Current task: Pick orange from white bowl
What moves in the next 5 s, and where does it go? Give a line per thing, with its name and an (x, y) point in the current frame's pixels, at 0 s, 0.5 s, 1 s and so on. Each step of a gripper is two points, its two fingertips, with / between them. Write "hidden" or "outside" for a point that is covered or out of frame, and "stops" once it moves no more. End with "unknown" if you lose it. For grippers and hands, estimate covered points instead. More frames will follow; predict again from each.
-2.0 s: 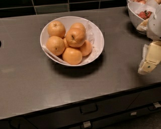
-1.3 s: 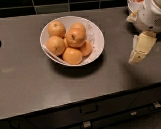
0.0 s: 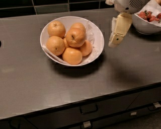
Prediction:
robot gripper: (111, 46)/(106, 3) (100, 47)/(99, 6) (93, 48)/(95, 9) (90, 48)/(92, 10) (85, 51)/(87, 15) (82, 52)/(85, 18) (80, 53)/(83, 20) (79, 51)/(82, 20) (77, 50)/(80, 22) (76, 50)/(79, 23) (75, 50)/(77, 24)

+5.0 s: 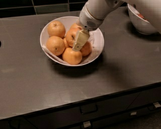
robot gripper: (75, 50)/(77, 24) (75, 49)/(77, 26) (73, 50)/(75, 26) (70, 48)/(71, 15) (69, 43)/(69, 10) (68, 39)/(67, 10) (68, 39)/(67, 11) (69, 39)/(68, 12) (70, 41)/(69, 14) (71, 42)/(70, 17) (71, 44)/(71, 19)

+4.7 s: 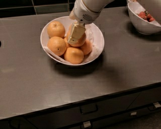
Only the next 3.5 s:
robot gripper: (71, 43)/(71, 17) (72, 44)/(71, 19) (72, 44)/(72, 21) (73, 44)/(72, 23) (74, 45)/(75, 25) (76, 47)/(76, 26) stops

